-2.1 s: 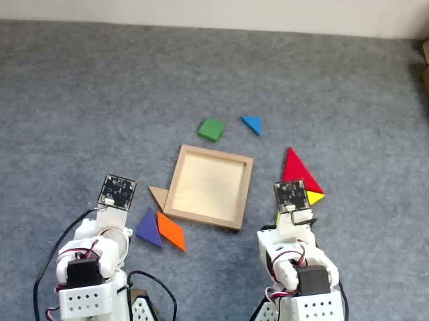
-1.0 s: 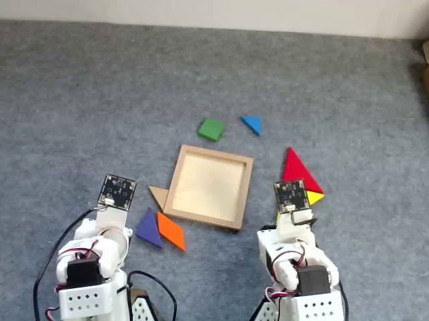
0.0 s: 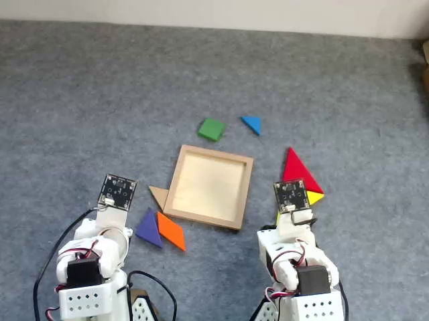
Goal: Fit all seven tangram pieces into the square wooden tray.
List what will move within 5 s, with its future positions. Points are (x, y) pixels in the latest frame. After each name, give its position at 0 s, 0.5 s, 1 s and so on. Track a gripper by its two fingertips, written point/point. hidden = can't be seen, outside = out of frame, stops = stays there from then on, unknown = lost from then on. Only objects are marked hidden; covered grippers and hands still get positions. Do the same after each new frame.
yellow large triangle: (295, 203) (295, 203) (295, 203) (295, 203) (295, 203) (295, 203) (295, 203) (295, 204) (297, 208) (295, 205) (266, 193)
right gripper: (287, 235)/(294, 235) (287, 235)/(294, 235) (297, 226)/(304, 226) (307, 217)/(314, 217) (295, 203)/(307, 207) (284, 195)/(303, 205) (282, 189)/(310, 207) (282, 190)/(311, 211) (282, 194)/(307, 213) (280, 193)/(304, 211) (248, 189)/(274, 197)

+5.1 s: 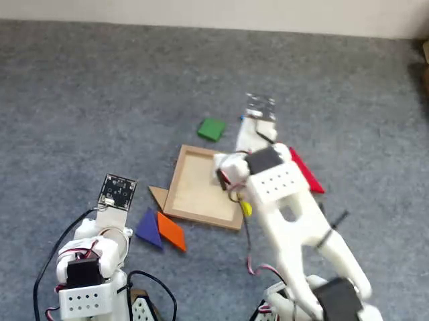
yellow large triangle: (259, 191) (263, 187) (263, 187) (260, 188) (252, 190) (244, 192) (245, 195) (255, 198) (252, 200) (248, 202) (227, 195)
right gripper: (240, 189)/(267, 194) (225, 178)/(252, 181) (250, 170)/(278, 175) (266, 172)/(294, 175) (249, 180)/(278, 181) (232, 188)/(262, 186) (224, 191)/(254, 189) (229, 190)/(259, 187) (237, 194)/(266, 192) (245, 199)/(273, 197) (226, 194)/(254, 191)

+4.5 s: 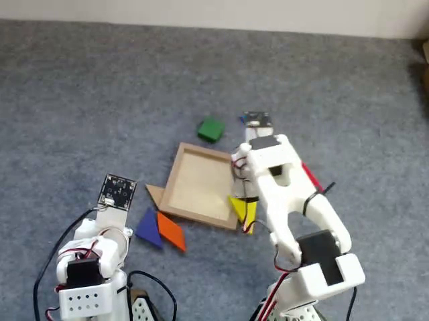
yellow large triangle: (248, 202) (227, 195) (217, 191) (221, 190) (222, 191) (228, 196) (235, 201) stops
square wooden tray: (204, 186) (204, 186) (205, 186) (206, 187) (207, 187) (211, 189) (214, 192) stops
right gripper: (245, 199)/(273, 197) (226, 194)/(254, 191) (222, 190)/(250, 188) (240, 188)/(268, 187) (229, 172)/(257, 173) (241, 172)/(269, 171) (252, 173)/(282, 170) (275, 179)/(307, 171) (279, 183)/(316, 170) (280, 188)/(318, 173) (283, 186)/(318, 173)

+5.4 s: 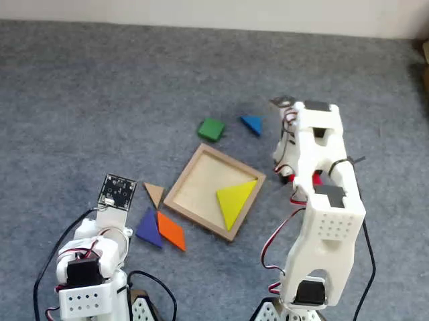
red large triangle: (304, 173) (302, 171) (256, 162) hidden (228, 165) (228, 169) (227, 171) stops
right gripper: (286, 182)/(315, 169) (282, 178)/(311, 166) (238, 170)/(265, 156) (214, 178)/(236, 158) (215, 178)/(236, 157) (218, 184)/(240, 162) (219, 186)/(243, 163) (217, 172)/(243, 150) (214, 148)/(240, 131) (205, 142)/(232, 125) (200, 141)/(227, 124)

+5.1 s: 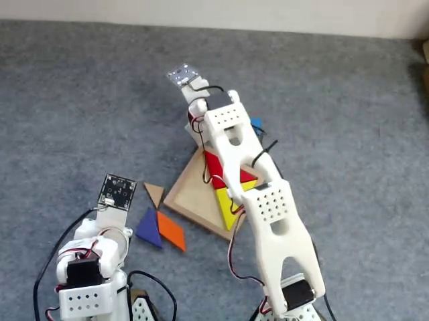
green square: hidden (212, 139) hidden (201, 168) (205, 189) (206, 196) (206, 203) stops
right gripper: (200, 140)/(227, 124) (202, 142)/(223, 131) (198, 138)/(220, 127) (189, 173)/(212, 165) (193, 194)/(216, 186) (194, 199)/(218, 191) (194, 203)/(219, 195) (219, 173)/(243, 165) (244, 143)/(267, 134) (244, 135)/(267, 127) (244, 129)/(266, 122)

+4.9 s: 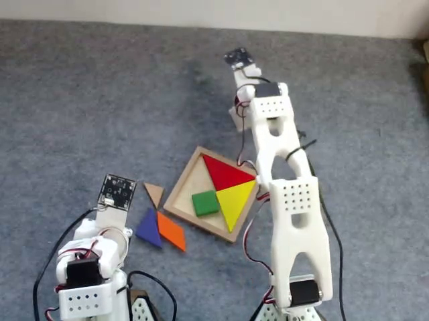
right gripper: (244, 129)/(267, 122) (245, 130)/(265, 122) (246, 130)/(263, 122) (247, 130)/(261, 121) (244, 128)/(258, 119) (242, 127)/(255, 118) (237, 140)/(250, 131) (228, 177)/(240, 167) (220, 214)/(231, 203) (219, 225)/(229, 214) (217, 226)/(227, 215)

